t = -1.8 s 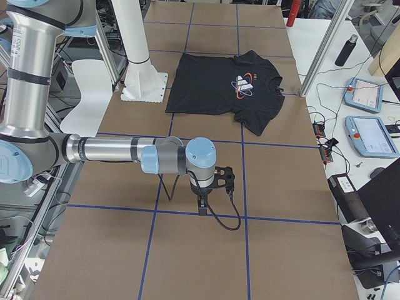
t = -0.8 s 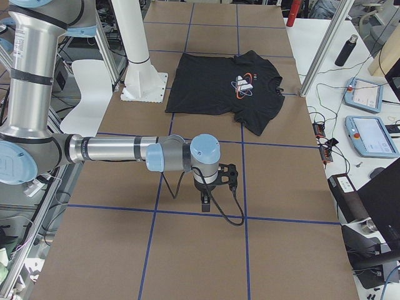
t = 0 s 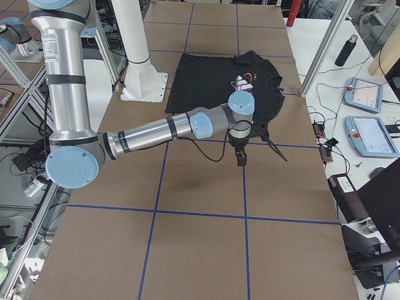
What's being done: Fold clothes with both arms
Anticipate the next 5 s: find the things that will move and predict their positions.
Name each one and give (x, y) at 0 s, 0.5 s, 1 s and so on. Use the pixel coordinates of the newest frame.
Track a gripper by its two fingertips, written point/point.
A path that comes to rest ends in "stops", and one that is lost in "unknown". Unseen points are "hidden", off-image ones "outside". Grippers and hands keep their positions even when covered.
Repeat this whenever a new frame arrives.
robot's left gripper: outside outside/(245, 1) (249, 8)/(245, 12) (248, 11)/(243, 15) stops
robot's right gripper: (233, 150)/(238, 168) (248, 126)/(255, 142) (259, 120)/(264, 135) (260, 123)/(264, 136) (259, 125)/(262, 137) (257, 128)/(260, 137) (258, 129)/(260, 135) (260, 129)/(260, 129) (264, 116)/(264, 116) (261, 99)/(261, 99) (259, 94)/(259, 94)

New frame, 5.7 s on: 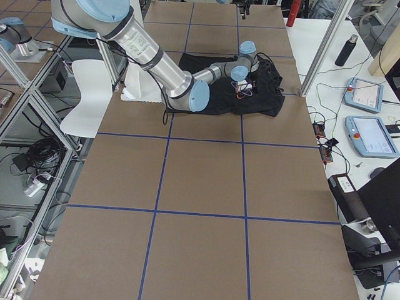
robot's left gripper: (248, 17)/(244, 21) (250, 28)/(248, 33) (253, 40)/(252, 46) (253, 46)/(252, 50) (253, 48)/(252, 53) (253, 50)/(253, 54) (253, 51)/(253, 54) (253, 52)/(253, 53) (255, 50)/(255, 50) (260, 54)/(260, 54) (253, 71)/(253, 72)
robot's right gripper: (256, 85)/(257, 93) (258, 81)/(259, 92) (254, 92)/(257, 104) (252, 99)/(256, 111) stops

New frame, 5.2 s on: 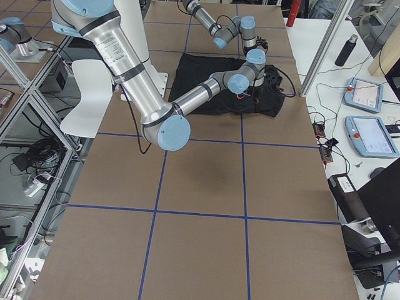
robot's left gripper: (252, 73)/(252, 73) (250, 64)/(252, 70) (235, 51)/(236, 56) (217, 47)/(216, 52) (200, 47)/(198, 51) (188, 52)/(187, 56) (184, 55)/(184, 58) stops
robot's right gripper: (252, 100)/(256, 112) (251, 98)/(255, 111) (233, 93)/(235, 106) (197, 97)/(197, 109) (175, 98)/(173, 110) (172, 98)/(171, 110) (172, 98)/(171, 110) (172, 97)/(171, 110) (172, 97)/(171, 109) (169, 99)/(167, 111) (167, 104)/(166, 115)

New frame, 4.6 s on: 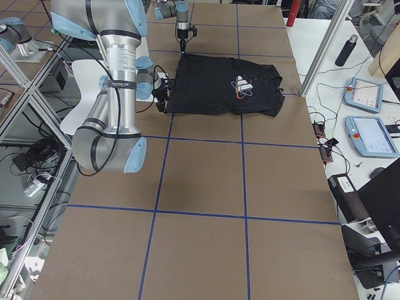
robot's left gripper: (183, 57)/(183, 57) (183, 57)/(183, 57) (183, 57)/(183, 57) (183, 57)/(183, 57) (183, 57)/(183, 57) (183, 57)/(183, 57) (182, 55)/(182, 55) (173, 44)/(173, 45) (174, 40)/(174, 40) (193, 44)/(193, 44) (214, 41)/(214, 41)
robot's right gripper: (168, 100)/(166, 112) (167, 105)/(166, 116) (168, 107)/(167, 115) (168, 108)/(167, 114) (168, 110)/(167, 115) (168, 111)/(168, 112) (169, 105)/(169, 106) (165, 95)/(165, 96) (164, 88)/(164, 88) (186, 87)/(186, 87) (211, 83)/(211, 83)

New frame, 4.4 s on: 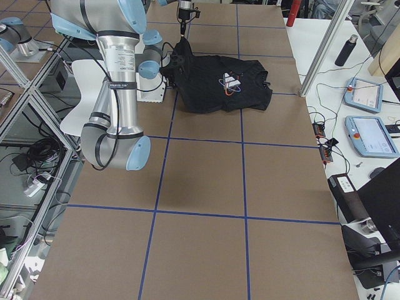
black printed t-shirt: (220, 81) (226, 81) (232, 81) (236, 81) (240, 82) (242, 82) (244, 83) stops
robot's left gripper: (187, 43)/(187, 43) (210, 43)/(210, 43) (224, 38)/(224, 38) (236, 38)/(236, 38) (248, 46)/(248, 47) (255, 46)/(255, 46) (259, 50)/(259, 51) (260, 51)/(260, 51) (264, 43)/(262, 48) (253, 35)/(249, 41) (239, 37)/(235, 42)
robot's right gripper: (180, 87)/(180, 87) (205, 84)/(205, 84) (228, 80)/(228, 80) (246, 76)/(246, 76) (258, 82)/(258, 82) (268, 87)/(267, 87) (269, 95)/(269, 96) (268, 104)/(268, 104) (270, 96)/(271, 104) (266, 91)/(267, 102) (261, 90)/(262, 102)

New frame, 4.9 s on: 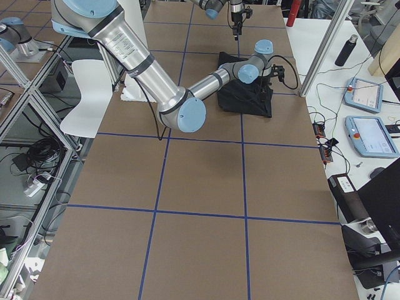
black printed t-shirt: (244, 86) (244, 86) (244, 86) (244, 86) (244, 86) (245, 85) (247, 81) (250, 77) (255, 75) stops
robot's left gripper: (242, 35)/(238, 41) (227, 48)/(224, 52) (223, 53)/(220, 56) (223, 54)/(221, 57) (222, 55)/(221, 57) (221, 55)/(221, 55) (229, 51)/(229, 51) (254, 46)/(254, 46) (271, 44)/(271, 44) (273, 34)/(270, 41) (267, 33)/(263, 39)
robot's right gripper: (261, 90)/(262, 102) (259, 89)/(260, 101) (259, 89)/(260, 101) (258, 90)/(260, 102) (258, 90)/(259, 102) (258, 90)/(259, 101) (256, 89)/(258, 101) (255, 88)/(256, 100) (255, 88)/(256, 100) (254, 85)/(256, 96) (258, 85)/(260, 95)

